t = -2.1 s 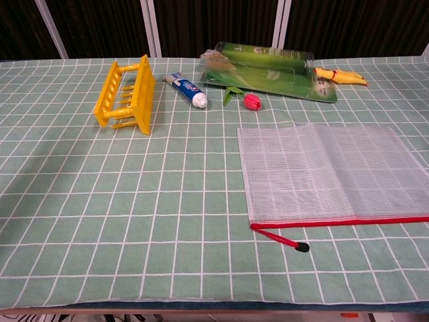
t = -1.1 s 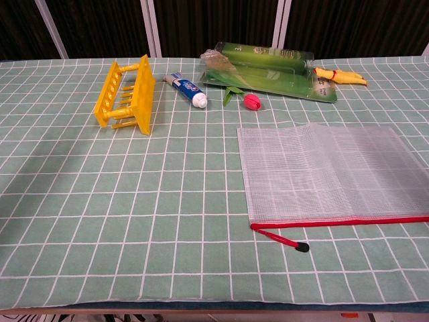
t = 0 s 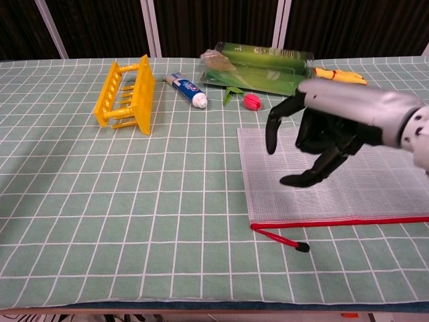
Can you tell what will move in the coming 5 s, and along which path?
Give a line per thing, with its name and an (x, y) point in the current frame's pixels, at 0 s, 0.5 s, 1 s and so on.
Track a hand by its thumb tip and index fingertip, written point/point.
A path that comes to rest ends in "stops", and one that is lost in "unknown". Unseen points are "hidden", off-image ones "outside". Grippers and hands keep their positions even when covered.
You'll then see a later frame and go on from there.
mesh pouch with red zipper: (335, 174) (335, 174) (335, 174) (335, 174) (335, 174) (335, 174) (335, 174) (335, 174) (335, 174) (341, 170) (342, 163)
right robot hand: (282, 180)/(271, 152) (267, 221)/(265, 204) (277, 235)/(276, 219) (283, 243)/(282, 226) (289, 248)/(289, 232) (291, 246)/(293, 237) (292, 246)/(294, 240) (292, 241)/(294, 236) (291, 224)/(293, 218) (285, 169)/(287, 164) (276, 118)/(277, 112)

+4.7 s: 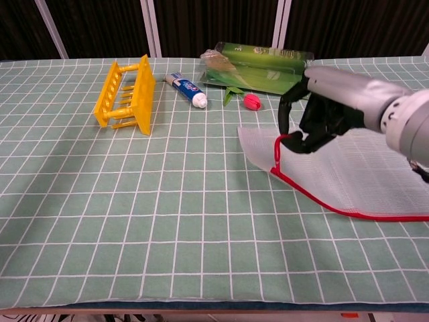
mesh pouch with red zipper: (344, 168) (340, 159) (334, 152) (328, 152) (327, 153) (327, 153) (328, 154) (329, 153) (327, 148) (318, 132) (298, 109)
left robot hand: outside outside (142, 80)/(179, 35) (194, 101)/(222, 71) (225, 108)/(244, 89) (243, 111)/(255, 100) (252, 110)/(260, 103) (256, 105)/(263, 99) (259, 94)/(263, 89) (263, 70)/(266, 64) (268, 36)/(271, 27)
right robot hand: (282, 140)/(284, 134) (271, 104)/(273, 97) (261, 71)/(263, 64) (259, 67)/(261, 61) (264, 68)/(266, 62) (269, 69)/(272, 63) (274, 67)/(277, 61) (278, 63)/(281, 57) (288, 63)/(291, 57) (309, 70)/(312, 65) (326, 85)/(329, 78)

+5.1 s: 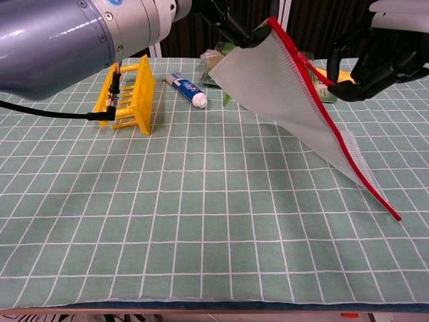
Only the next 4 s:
mesh pouch with red zipper: (294, 105) (290, 79) (279, 70) (270, 63) (265, 61) (278, 114) (277, 162) (276, 170) (276, 170)
left robot hand: (269, 29)/(272, 20) (254, 0)/(260, 0) outside outside outside (155, 35)/(188, 0) (96, 57)/(126, 0) outside outside
right robot hand: (329, 88)/(332, 81) (351, 91)/(355, 84) (398, 71)/(401, 63) (426, 59)/(428, 51) outside outside outside outside outside

